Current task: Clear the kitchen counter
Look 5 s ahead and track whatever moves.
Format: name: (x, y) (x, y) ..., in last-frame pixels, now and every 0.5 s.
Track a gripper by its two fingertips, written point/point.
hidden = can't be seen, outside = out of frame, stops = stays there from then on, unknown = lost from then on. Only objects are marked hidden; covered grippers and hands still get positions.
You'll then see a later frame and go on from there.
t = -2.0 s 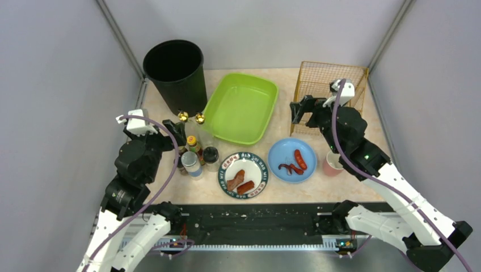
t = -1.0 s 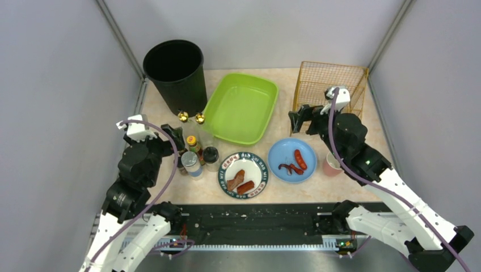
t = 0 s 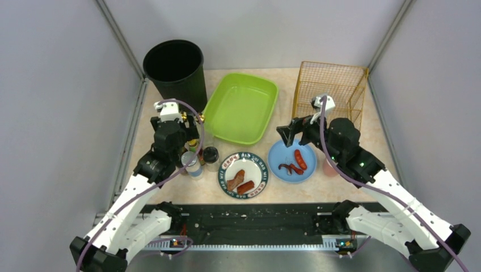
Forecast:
gold-spout glass bottle with brown liquid: (186, 134) (186, 134) (186, 134) (186, 134) (181, 119) (182, 100) (195, 82) (208, 64) (220, 77) (232, 92) (242, 105)
robot's left gripper: (170, 125)/(192, 122) (174, 121)/(190, 118) (181, 120)/(191, 118) (179, 119)/(188, 118) (170, 108)/(180, 107) (155, 80)/(166, 79) (172, 47)/(183, 47) (200, 35)/(209, 37) (224, 54)/(232, 57) (236, 77)/(243, 79) (238, 78)/(244, 81)
robot's right gripper: (278, 127)/(299, 119) (278, 130)/(298, 120) (277, 130)/(297, 121) (276, 131)/(295, 122) (276, 133)/(295, 123) (274, 130)/(294, 121) (278, 123)/(298, 112) (279, 119)/(300, 105) (266, 114)/(284, 95) (241, 112)/(257, 92) (232, 106)/(249, 87)

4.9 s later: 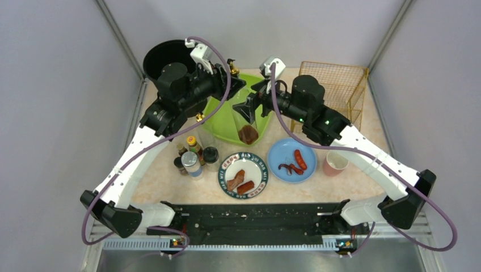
gold-spout glass bottle with brown liquid: (242, 105) (242, 106) (241, 107) (245, 109) (266, 94) (297, 63) (311, 49) (318, 44) (319, 47) (314, 64) (312, 72)
robot's left gripper: (238, 78)/(245, 81) (238, 80)/(244, 83) (238, 82)/(244, 84) (230, 84)/(242, 90) (204, 101)/(219, 111) (186, 127)/(202, 136) (183, 140)/(200, 148) stops
robot's right gripper: (233, 106)/(250, 88) (229, 103)/(245, 87) (227, 104)/(236, 94) (230, 106)/(240, 97) (251, 90)/(263, 83) (287, 55)/(302, 52) (303, 36)/(319, 35) (313, 34)/(329, 33) (313, 37)/(328, 37) (308, 54)/(322, 55) (306, 63)/(319, 64)

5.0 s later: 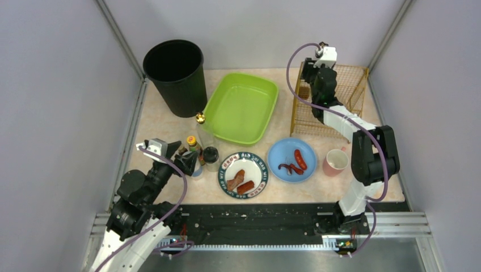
robot's left gripper: (181, 142)/(199, 149) (180, 142)/(198, 149) (180, 142)/(198, 149) (180, 142)/(198, 149) (179, 143)/(197, 150) (174, 142)/(193, 148) (152, 144)/(173, 144) stops
robot's right gripper: (306, 64)/(319, 64) (303, 69)/(316, 70) (303, 70)/(317, 71) (300, 66)/(317, 66) (308, 51)/(330, 50) (271, 72)/(291, 62) (231, 113)/(245, 99) (214, 132)/(225, 118) (206, 138)/(216, 123) (202, 137)/(211, 121) (193, 132)/(203, 116)

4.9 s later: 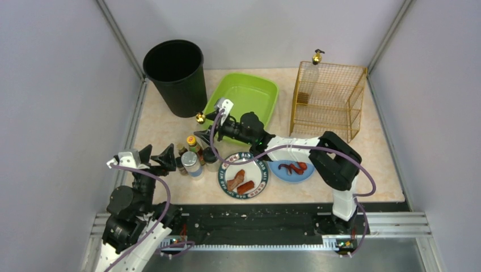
empty gold-spout glass bottle: (205, 135) (205, 135) (205, 134) (204, 133) (206, 128) (213, 112) (236, 89) (278, 70) (320, 52) (339, 45) (337, 50)
robot's right gripper: (194, 133)/(203, 117) (193, 127)/(198, 119) (193, 124)/(196, 118) (193, 124)/(196, 118) (193, 117)/(197, 110) (198, 101)/(203, 94) (224, 71)/(230, 64) (281, 29)/(290, 25) (332, 11)/(342, 10) (347, 16)/(357, 15) (336, 23)/(343, 21)

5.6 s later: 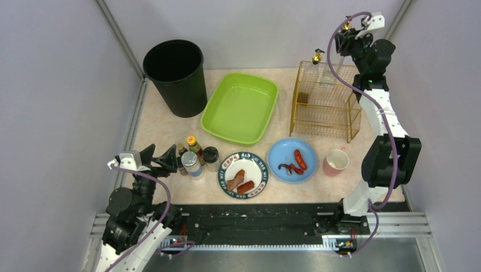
empty gold-spout glass bottle: (334, 56) (330, 68) (327, 77) stops
robot's left gripper: (154, 144)/(174, 144) (155, 144)/(174, 144) (155, 144)/(175, 144) (155, 144)/(175, 145) (155, 144)/(175, 145) (155, 144)/(175, 145) (154, 144)/(175, 145) (150, 145)/(175, 144) (144, 147)/(168, 142) stops
robot's right gripper: (336, 32)/(343, 31) (331, 48)/(337, 47) (328, 59)/(334, 58) (327, 64)/(333, 62) (324, 65)/(337, 62) (326, 55)/(345, 51) (312, 48)/(333, 40) (245, 92)/(259, 73) (209, 135)/(220, 117) (188, 145)/(197, 130) (183, 149)/(191, 135)

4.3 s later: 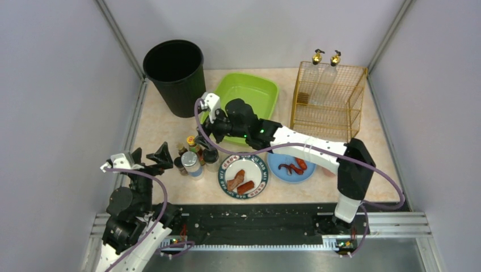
sauce bottle with yellow cap: (196, 150) (196, 150) (196, 150) (196, 150) (196, 149) (195, 141) (200, 114) (263, 81) (301, 73) (311, 85) (308, 90)
robot's right gripper: (194, 141)/(203, 125) (183, 149)/(191, 134) (185, 147)/(192, 137) (185, 145)/(189, 139) (184, 144)/(188, 138) (181, 135)/(186, 128) (186, 103)/(192, 97) (250, 48)/(258, 43) (302, 44)/(311, 42) (310, 59)/(319, 58) (309, 65)/(317, 65)

